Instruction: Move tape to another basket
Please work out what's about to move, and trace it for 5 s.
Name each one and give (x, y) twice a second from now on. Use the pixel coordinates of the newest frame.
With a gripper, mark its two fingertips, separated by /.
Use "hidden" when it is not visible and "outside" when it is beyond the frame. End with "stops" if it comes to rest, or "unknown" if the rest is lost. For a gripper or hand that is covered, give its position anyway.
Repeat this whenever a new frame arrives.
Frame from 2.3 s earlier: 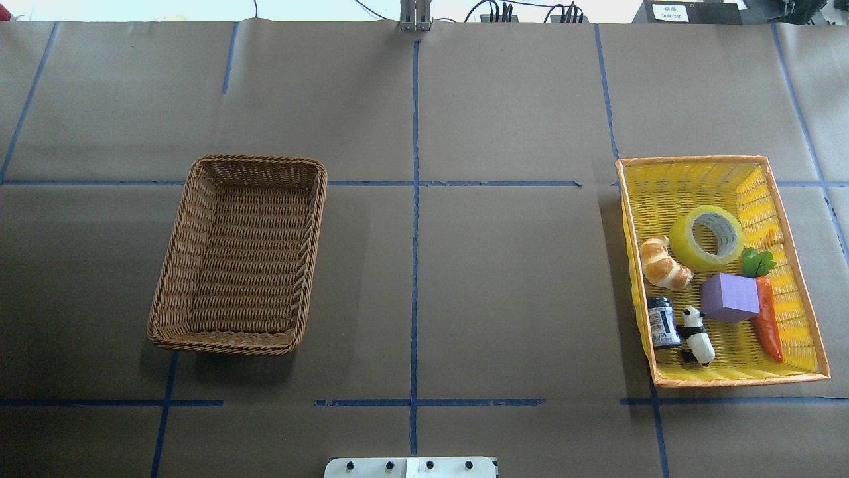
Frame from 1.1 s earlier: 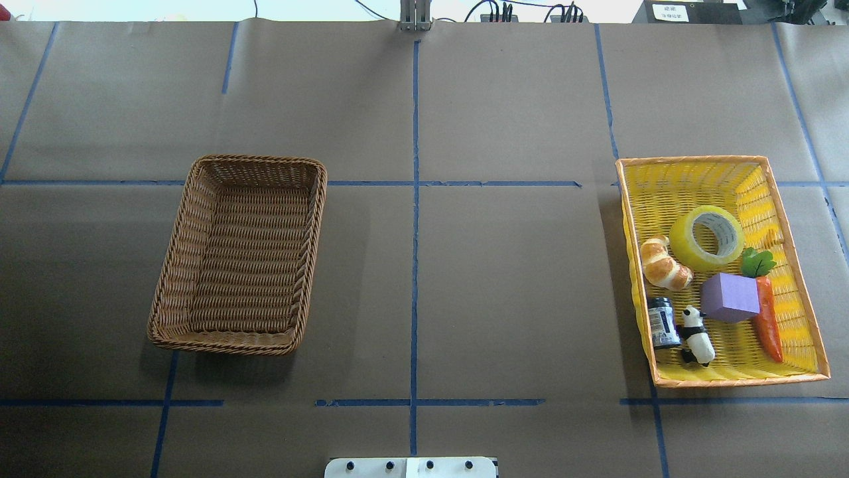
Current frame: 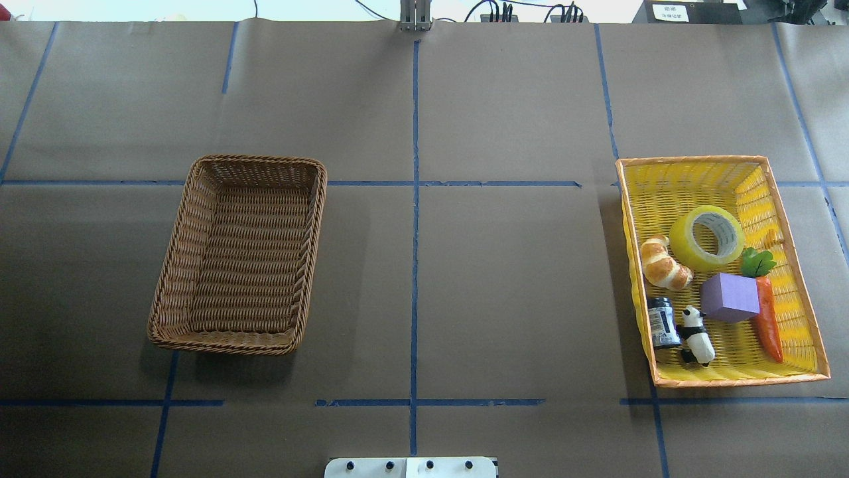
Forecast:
yellow tape roll: (707, 238) (707, 238) (707, 238) (707, 238) (707, 238) (707, 238) (707, 238) (707, 238) (708, 240) (710, 243) (727, 220)
robot's right gripper: outside (822, 154)/outside (774, 160)/(825, 157) (745, 186)/(796, 184) (722, 205)/(770, 203) (711, 211)/(758, 209) (708, 218)/(755, 216) (707, 236)/(753, 233) (708, 241)/(751, 238) (724, 243)/(734, 242) (740, 225)/(749, 225)

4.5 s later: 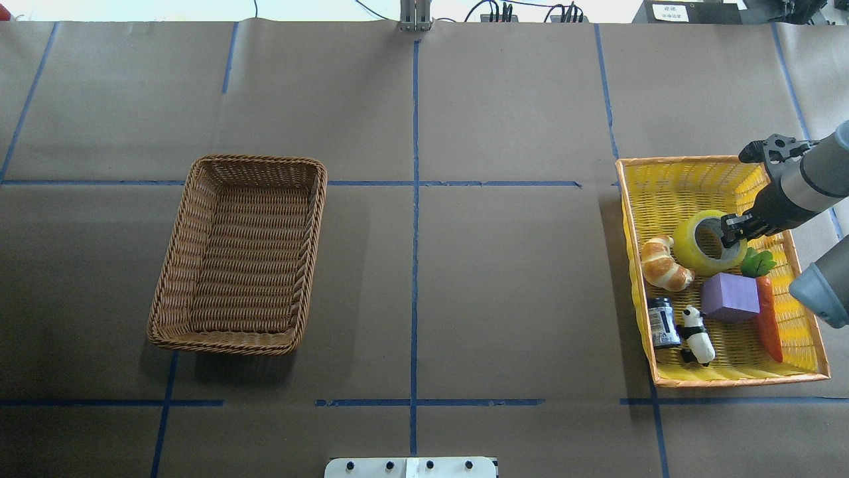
yellow tape roll: (710, 243) (727, 219) (682, 183) (624, 151) (568, 153) (529, 165) (494, 194) (466, 250) (446, 314) (435, 334) (427, 340)
robot's left gripper: outside outside outside outside (48, 178)/(83, 166) (126, 183)/(153, 158) (201, 204)/(221, 161) (276, 244)/(278, 177) (335, 279)/(335, 207) (367, 315)/(371, 245) (399, 336)/(404, 264)
robot's right gripper: (724, 243)/(734, 242) (740, 224)/(750, 223) (730, 185)/(740, 186) (634, 164)/(644, 169) (576, 174)/(584, 181) (541, 184)/(547, 193) (493, 210)/(498, 219) (464, 266)/(468, 274) (446, 336)/(449, 342) (433, 350)/(436, 356) (426, 354)/(429, 360)

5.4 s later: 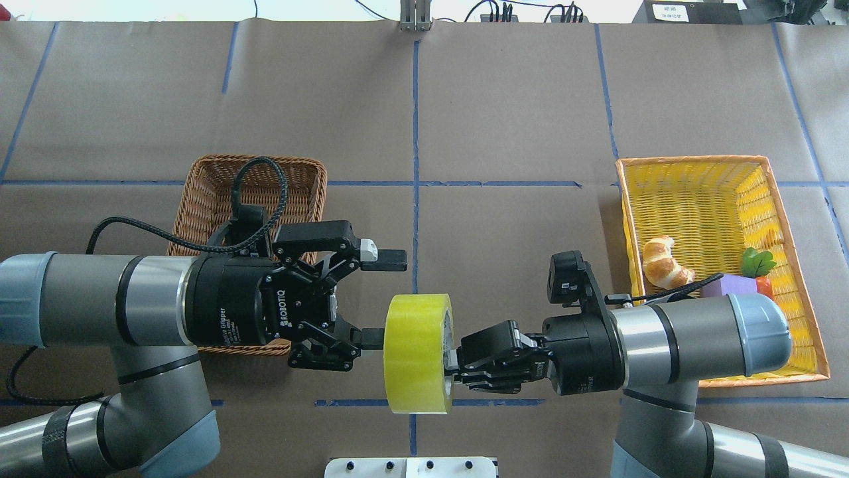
yellow tape roll: (419, 353) (411, 360) (410, 356) (412, 347) (410, 355) (372, 342) (326, 291) (306, 251) (277, 234) (252, 235) (237, 248)
robot's left gripper: (404, 336)/(408, 264) (414, 343)/(418, 270) (417, 345)/(422, 275) (427, 337)/(431, 295) (430, 326)/(432, 311) (390, 313)/(390, 297) (346, 256)/(345, 241) (326, 223)/(328, 210) (303, 215)/(309, 206) (281, 223)/(290, 216) (266, 240)/(276, 237)
robot's right gripper: (419, 368)/(422, 374) (410, 375)/(413, 381) (409, 371)/(412, 377) (409, 367)/(413, 376) (418, 352)/(428, 381) (424, 345)/(434, 375) (449, 283)/(458, 312) (476, 195)/(503, 216) (525, 159)/(566, 171) (592, 150)/(641, 149) (686, 127)/(737, 120)

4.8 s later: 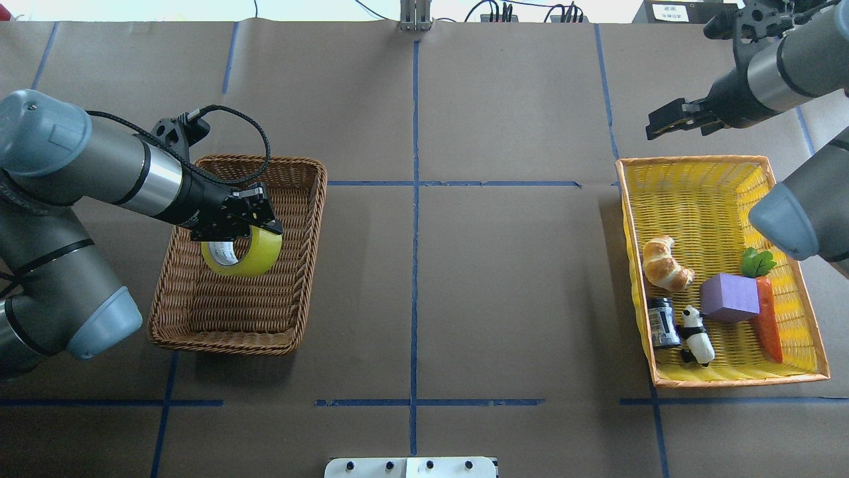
yellow tape roll: (241, 243) (230, 255) (238, 260) stops
robot's left gripper: (272, 235)/(281, 230) (258, 251)/(269, 249) (262, 264)/(273, 263) (228, 241)/(268, 239) (143, 182)/(196, 182) outside/(51, 163) outside outside outside outside outside
robot's right gripper: (649, 135)/(699, 131) (743, 120)/(794, 108) (817, 118)/outside outside outside outside outside outside outside outside outside

